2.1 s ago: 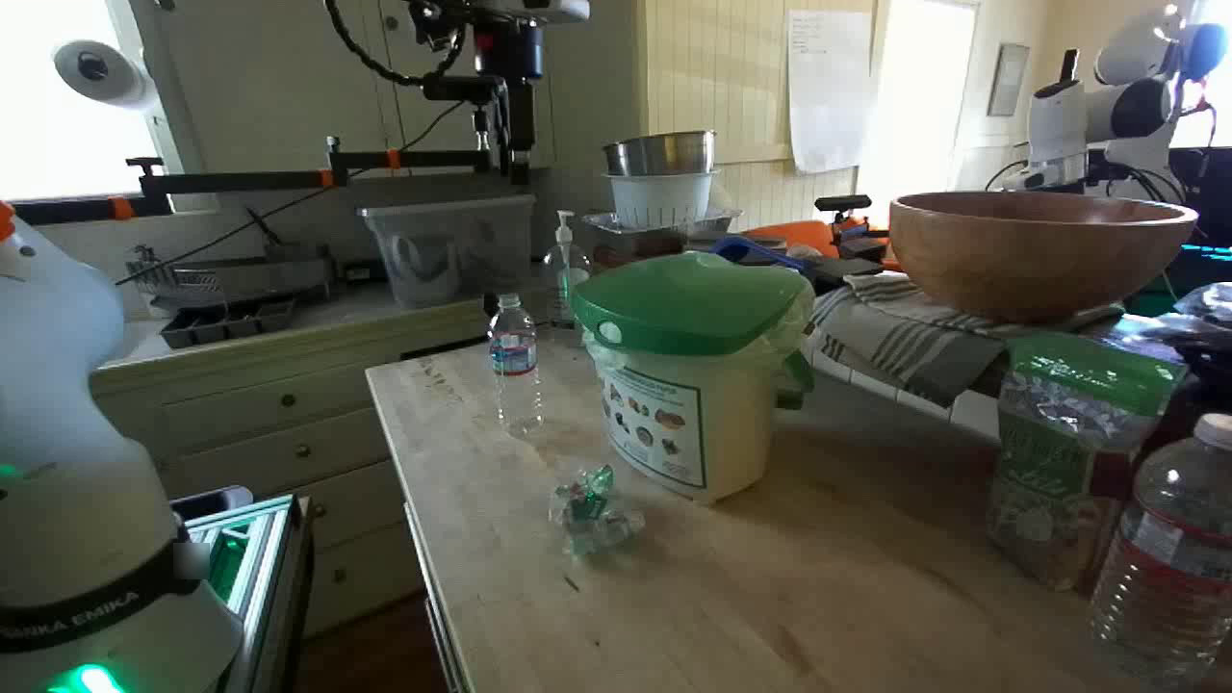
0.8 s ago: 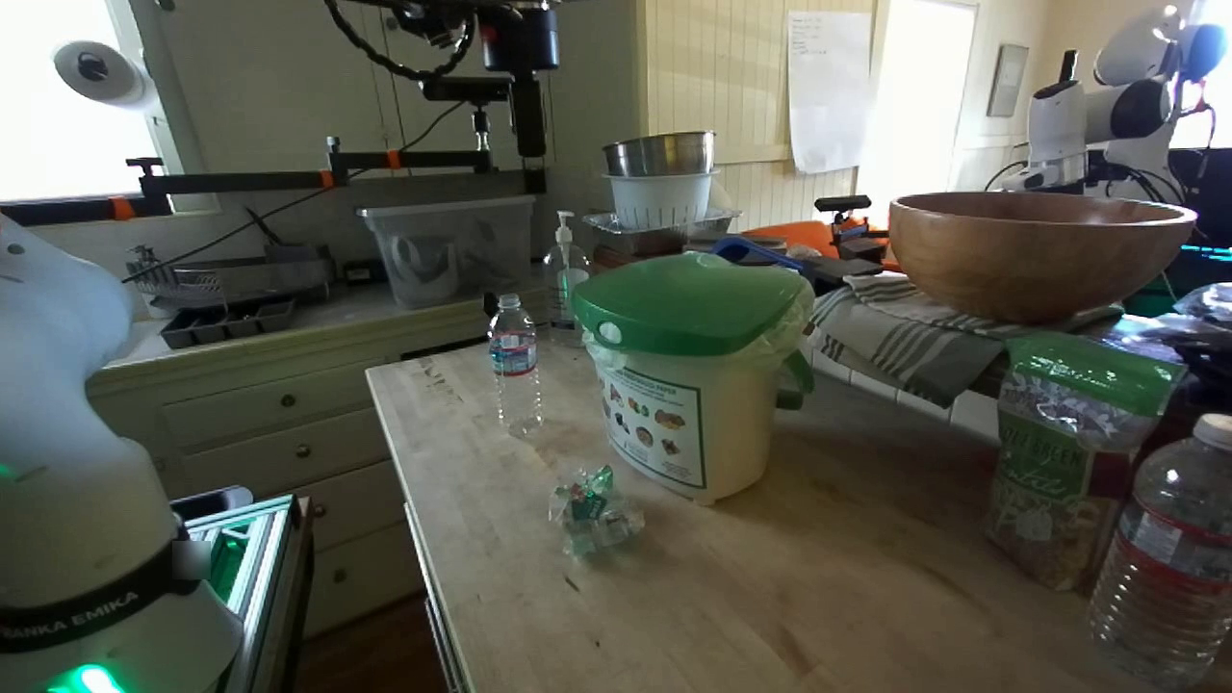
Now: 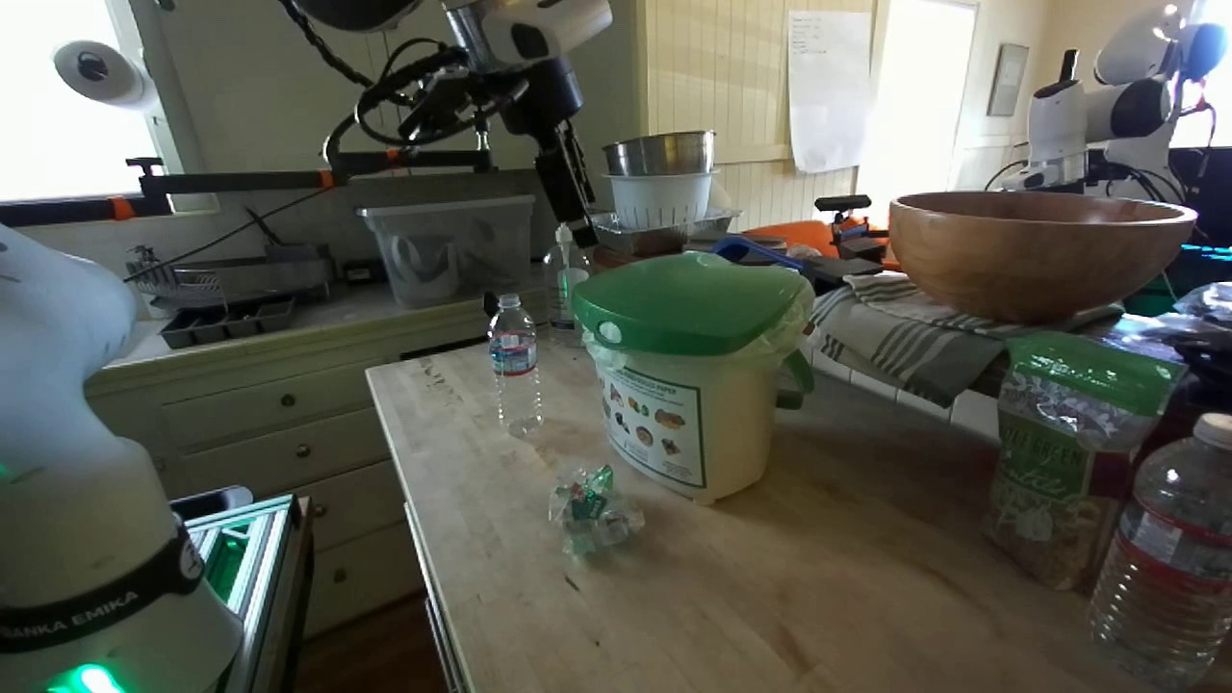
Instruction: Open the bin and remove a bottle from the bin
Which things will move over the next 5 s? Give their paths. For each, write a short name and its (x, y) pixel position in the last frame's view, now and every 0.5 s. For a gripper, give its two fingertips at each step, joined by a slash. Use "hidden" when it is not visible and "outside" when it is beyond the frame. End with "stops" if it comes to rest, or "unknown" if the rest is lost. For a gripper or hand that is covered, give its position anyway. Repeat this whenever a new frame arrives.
green bin lid: (687, 300) (687, 300) (687, 300) (687, 300) (687, 300) (688, 300) (688, 300) (689, 300) (690, 296) (692, 289) (694, 269)
gripper: (590, 245)/(587, 207) (600, 279)/(608, 221) (598, 305)/(615, 239) (608, 331)/(629, 263) (611, 353)/(634, 280) (616, 362)/(637, 288) (623, 358)/(638, 283) (626, 350)/(637, 275) (627, 349)/(637, 274) (626, 326)/(632, 251) (630, 286)/(630, 212)

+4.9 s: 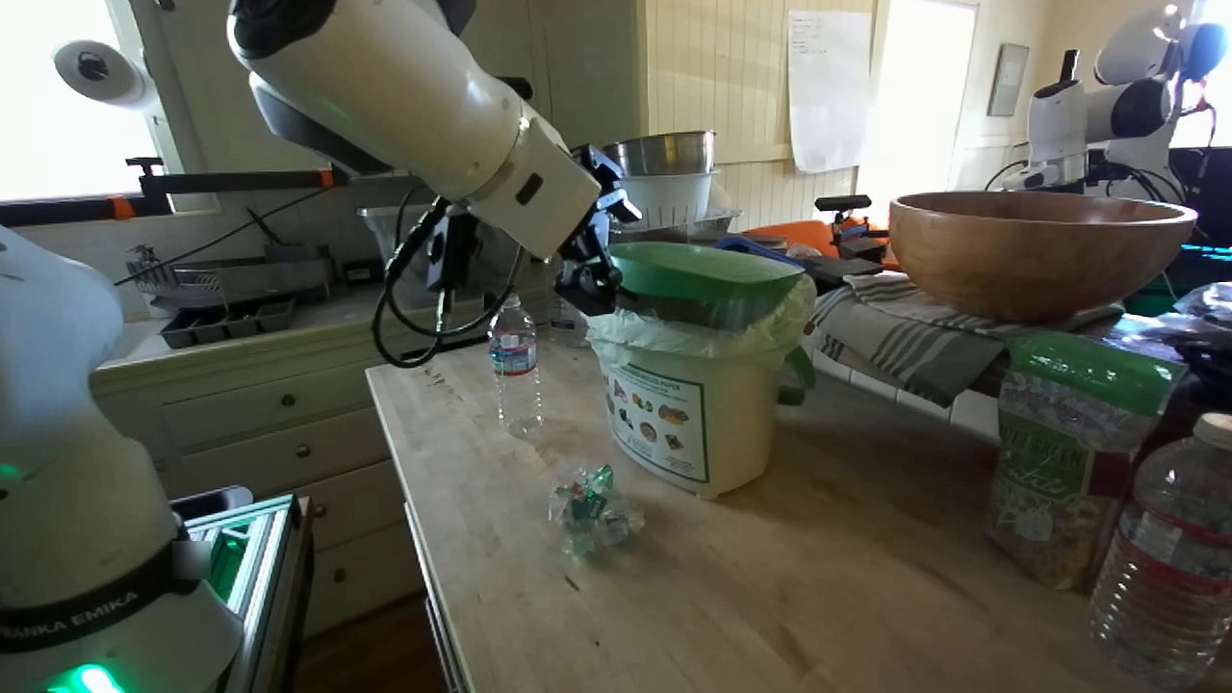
green bin lid: (693, 279) (698, 241) (708, 216) (716, 201) (725, 188) (738, 178) (748, 173) (755, 173) stops
gripper: (628, 299)/(630, 224) (637, 254)/(632, 182) (653, 211)/(641, 145) (671, 185)/(652, 127) (695, 162)/(671, 110) (709, 144)/(681, 97) (720, 138)/(691, 93) (719, 126)/(687, 85) (714, 122)/(681, 83) (720, 114)/(685, 75) (727, 131)/(692, 90)

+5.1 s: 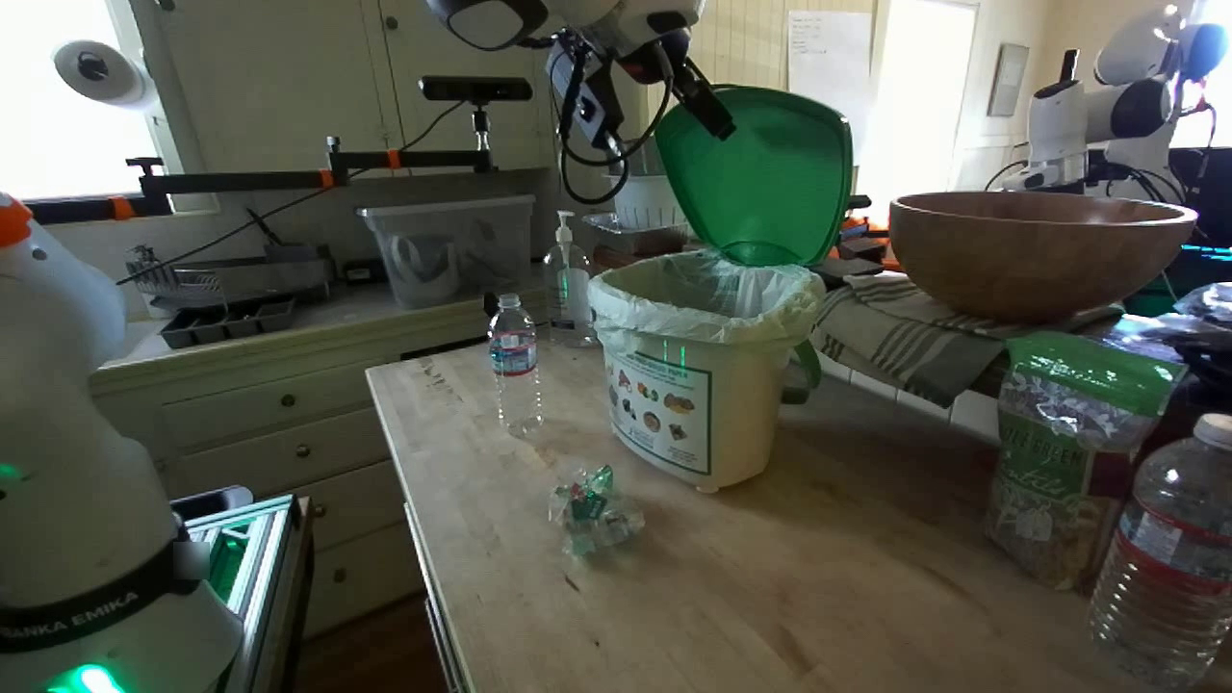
gripper: (727, 132)/(692, 91) (724, 111)/(690, 70) (725, 97)/(696, 45) (716, 136)/(690, 85) (702, 144)/(678, 100) (697, 121)/(670, 80) (698, 71)/(665, 29) (691, 81)/(659, 39) (663, 82)/(630, 43) (661, 149)/(635, 113) (663, 205)/(648, 171)

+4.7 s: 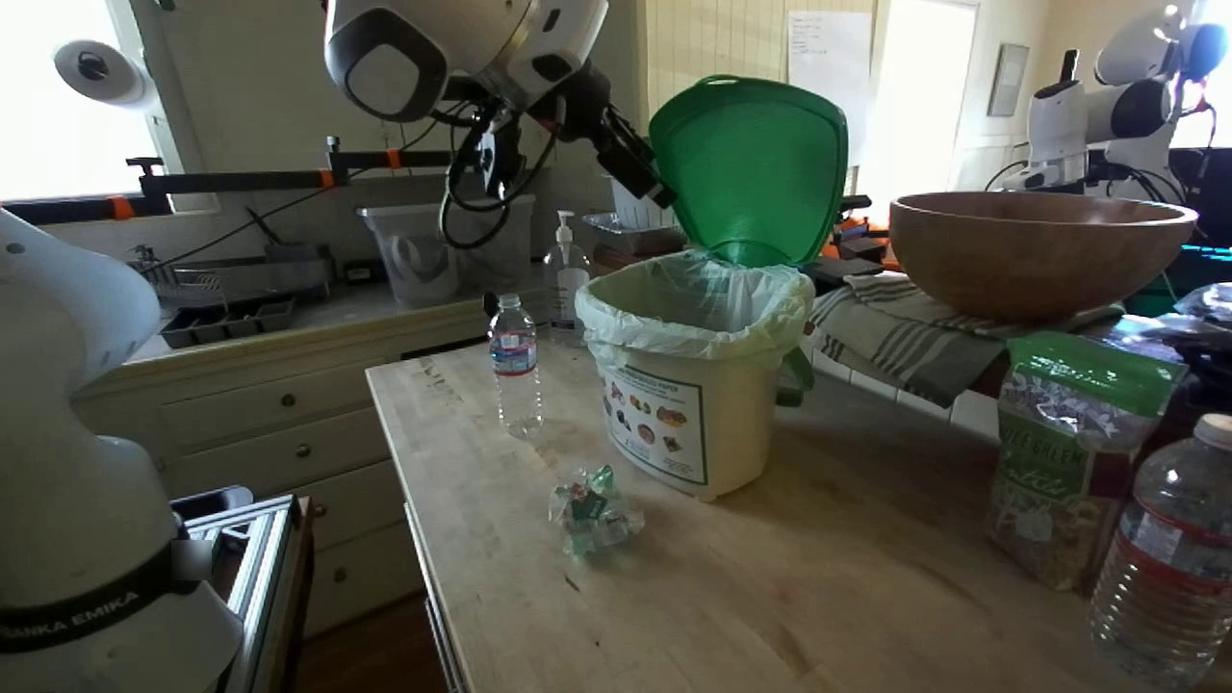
gripper: (670, 200)/(649, 164) (650, 181)/(637, 155) (646, 177)/(632, 155) (658, 209)/(635, 187) (665, 245)/(635, 229) (670, 285)/(632, 267) (677, 302)/(632, 285) (679, 312)/(631, 295) (681, 322)/(633, 306) (685, 322)/(636, 307) (674, 326)/(655, 320)

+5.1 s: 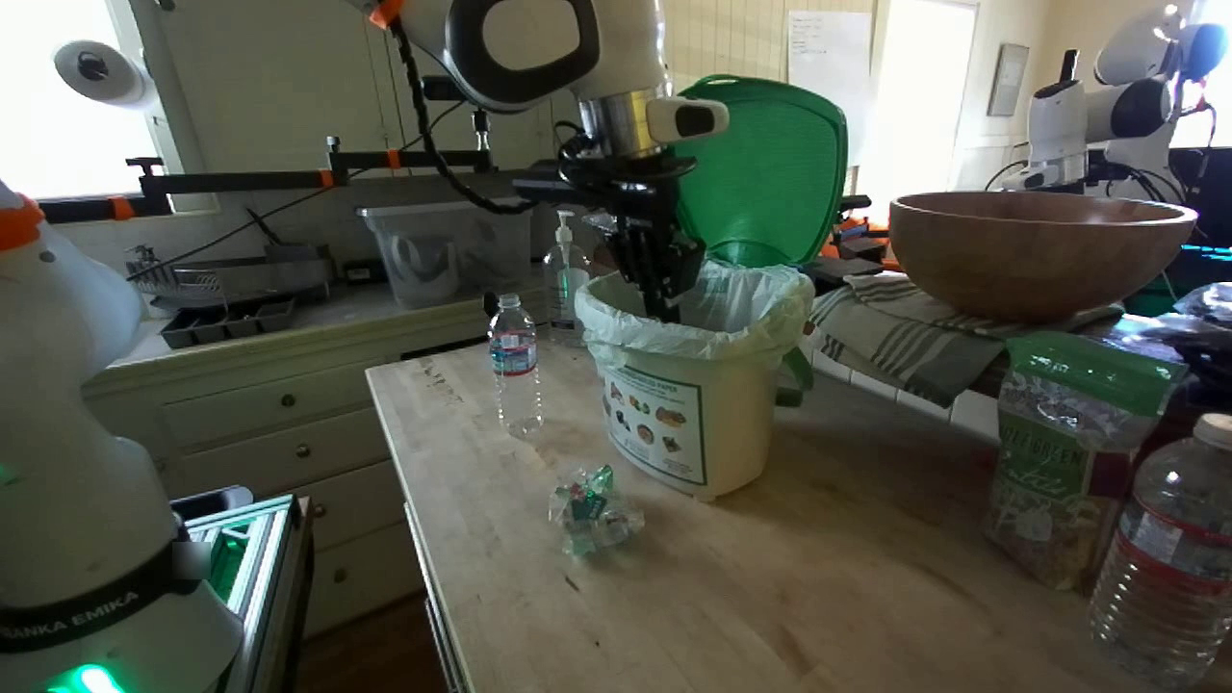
clear uncapped plastic bottle: hidden hidden hidden hidden hidden hidden (673, 347) (669, 301) (669, 262) (661, 233) (635, 229)
gripper: (672, 325)/(658, 321) (669, 318)/(669, 318) (688, 315)/(658, 307) (697, 332)/(645, 314) (687, 348)/(651, 334) (679, 348)/(663, 341) (685, 311)/(675, 307) (676, 259)/(675, 258) (679, 227)/(678, 227) (676, 194)/(675, 194) (661, 148)/(660, 148)

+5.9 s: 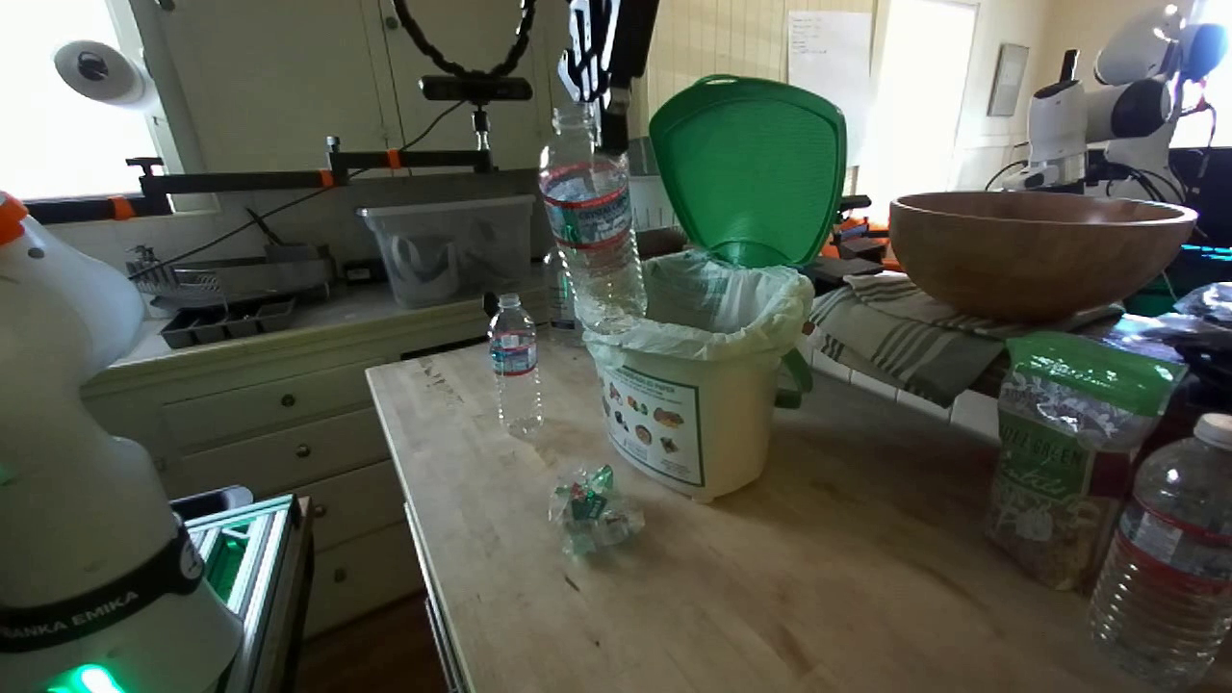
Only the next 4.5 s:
clear uncapped plastic bottle: (591, 223) (580, 246) (556, 309) (534, 389) (536, 461) (552, 530) (560, 588) (573, 628) (582, 651) (589, 662)
gripper: (614, 149)/(613, 150) (608, 163)/(607, 164) (587, 225)/(586, 226) (559, 312)/(558, 312) (564, 389)/(564, 389) (580, 461)/(580, 461) (589, 523)/(589, 522) (605, 561)/(605, 560) (618, 586)/(618, 585) (633, 598)/(633, 597)

